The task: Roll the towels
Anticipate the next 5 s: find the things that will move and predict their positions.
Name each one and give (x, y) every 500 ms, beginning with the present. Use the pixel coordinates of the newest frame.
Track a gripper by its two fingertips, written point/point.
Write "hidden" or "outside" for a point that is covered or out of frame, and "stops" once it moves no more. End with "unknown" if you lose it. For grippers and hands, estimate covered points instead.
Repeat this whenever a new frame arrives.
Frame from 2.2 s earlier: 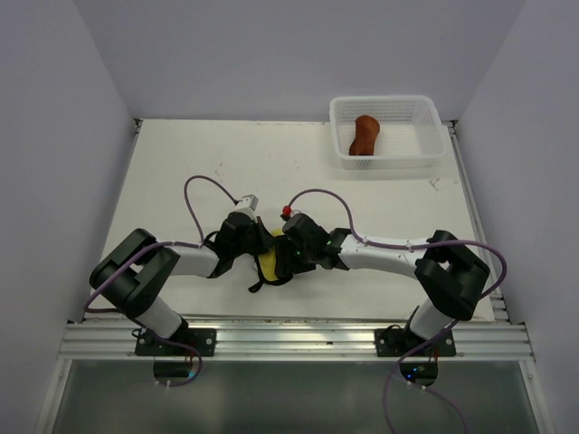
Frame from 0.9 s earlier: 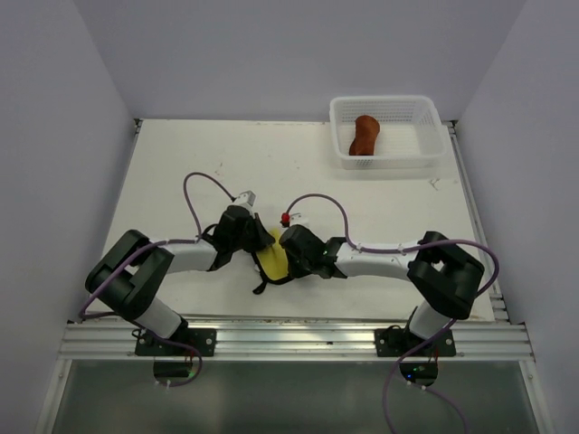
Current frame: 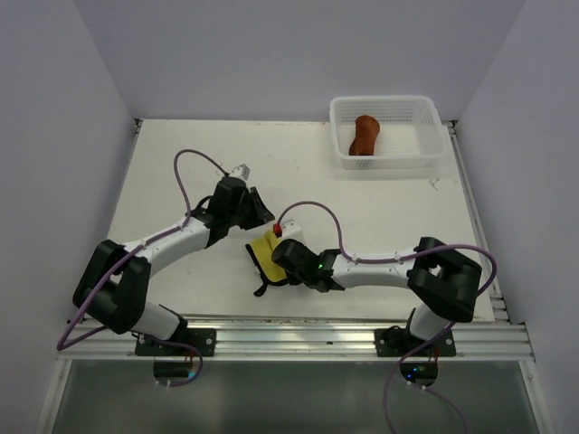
yellow towel with black trim: (271, 258) (270, 258) (271, 260) (269, 260) (266, 261) (266, 263) (267, 268) (268, 270) (272, 268) stops
robot's left gripper: (268, 218)/(273, 217) (273, 228)/(280, 226) (270, 240)/(278, 238) (262, 246)/(269, 244) (256, 237)/(263, 235) (263, 241)/(270, 239) (269, 250)/(276, 249) (269, 260)/(275, 258) stops
robot's right gripper: (290, 271)/(292, 270) (290, 272)/(292, 271) (288, 277)/(289, 275) (286, 278)/(288, 277) (286, 279)/(287, 277) (284, 280)/(285, 278) (283, 281)/(284, 279) (283, 281)/(284, 279) (286, 284)/(288, 278) (288, 288)/(297, 276) (283, 287)/(297, 274)

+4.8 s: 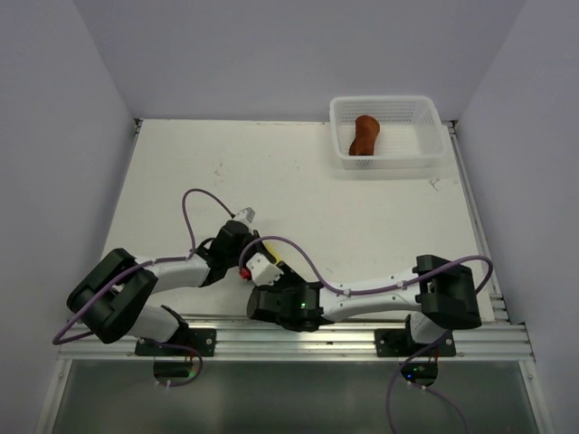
yellow towel with black trim: (273, 269) (273, 269) (273, 269) (272, 269) (270, 271) (268, 273) (266, 274) (263, 275) (261, 279) (260, 281) hidden
robot's left gripper: (273, 259)/(274, 259) (273, 259)/(274, 259) (273, 259)/(273, 259) (272, 259)/(272, 259) (265, 248)/(270, 247) (266, 236)/(272, 235) (266, 240)/(272, 239) (266, 257)/(272, 256) (267, 265)/(273, 264) stops
robot's right gripper: (279, 289)/(292, 276) (290, 275)/(304, 268) (284, 278)/(294, 276) (283, 282)/(289, 281) (285, 282)/(289, 281) (287, 285)/(291, 283) (281, 290)/(285, 287) (278, 290)/(281, 287) (276, 290)/(279, 287) (277, 290)/(280, 287) (272, 298)/(283, 289)

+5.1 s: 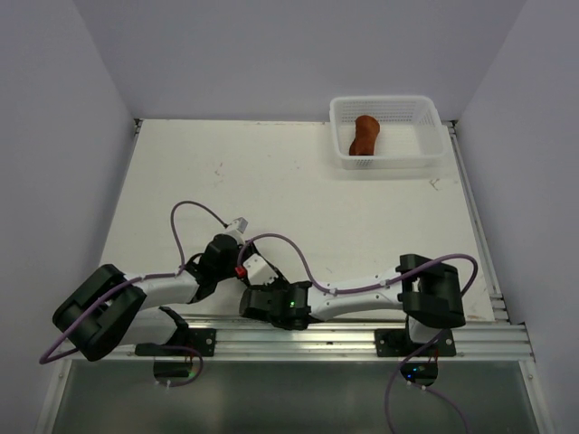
robot's left gripper: (269, 269)/(273, 268) (269, 269)/(273, 268) (269, 269)/(273, 268) (268, 270)/(272, 269) (268, 270)/(272, 269) (269, 270)/(273, 269) (270, 255)/(275, 254) (271, 238)/(276, 237) (268, 253)/(273, 252) (267, 265)/(272, 264) (268, 269)/(272, 268)
robot's right gripper: (271, 299)/(282, 290) (278, 288)/(288, 282) (279, 285)/(289, 282) (276, 282)/(287, 279) (277, 283)/(287, 280) (273, 293)/(280, 290) (278, 290)/(279, 290) (283, 280)/(284, 280) (277, 285)/(277, 284) (278, 289)/(278, 289) (277, 292)/(281, 287)

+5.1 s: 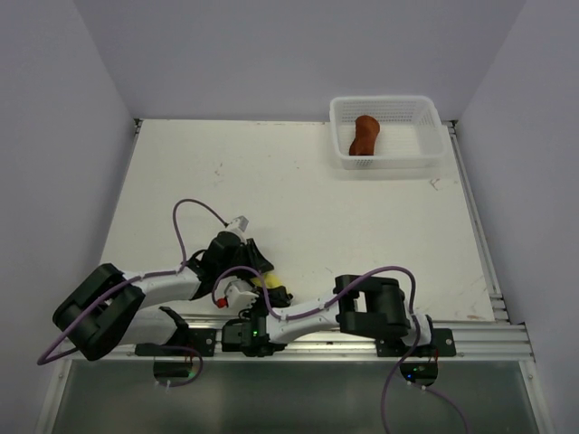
robot's left gripper: (268, 269)/(273, 267) (270, 269)/(274, 268) (270, 270)/(274, 269) (271, 270)/(275, 269) (271, 271)/(275, 270) (271, 271)/(276, 270) (271, 271)/(275, 270) (265, 255)/(271, 254) (267, 250)/(272, 249) (261, 266)/(267, 265) (260, 268)/(265, 267)
robot's right gripper: (277, 293)/(281, 286) (272, 295)/(283, 283) (282, 282)/(291, 276) (282, 289)/(287, 286) (281, 294)/(291, 289) (279, 298)/(287, 294) (280, 297)/(280, 297) (287, 288)/(287, 288) (281, 287)/(281, 287) (280, 290)/(280, 290) (278, 292)/(278, 292)

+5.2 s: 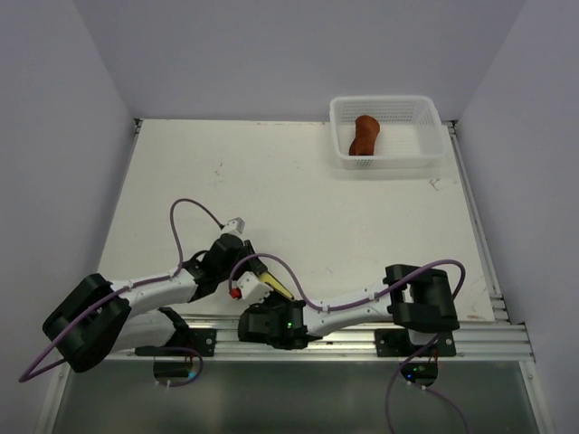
yellow towel with black trim: (272, 288) (271, 288) (271, 288) (271, 288) (271, 284) (282, 272) (296, 204) (339, 123) (385, 107) (389, 124) hidden
robot's left gripper: (261, 269)/(266, 268) (261, 268)/(266, 267) (262, 267)/(267, 266) (262, 267)/(267, 266) (263, 262)/(269, 261) (242, 206)/(251, 204) (223, 199)/(234, 198) (212, 198)/(225, 198) (211, 202)/(225, 201) stops
robot's right gripper: (275, 296)/(279, 292) (276, 287)/(288, 277) (272, 302)/(286, 290) (277, 300)/(287, 292) (280, 296)/(286, 292) (294, 292)/(299, 288) (310, 236)/(316, 234) (337, 140)/(344, 140) (383, 131)/(390, 132) (392, 147)/(397, 149) (385, 146)/(393, 149)

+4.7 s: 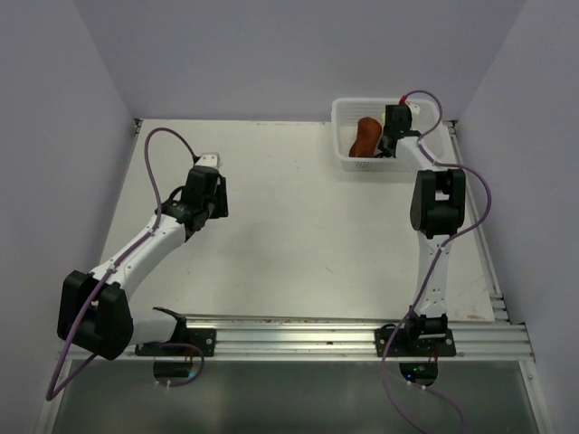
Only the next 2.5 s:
robot's left gripper: (209, 206)/(223, 205) (210, 206)/(224, 206) (211, 206)/(226, 205) (209, 201)/(224, 201) (191, 192)/(217, 190) (183, 191)/(214, 187)
robot's right gripper: (387, 148)/(393, 150) (387, 146)/(397, 150) (386, 142)/(401, 149) (376, 135)/(398, 143) (347, 156)/(376, 158) (359, 202)/(391, 205)

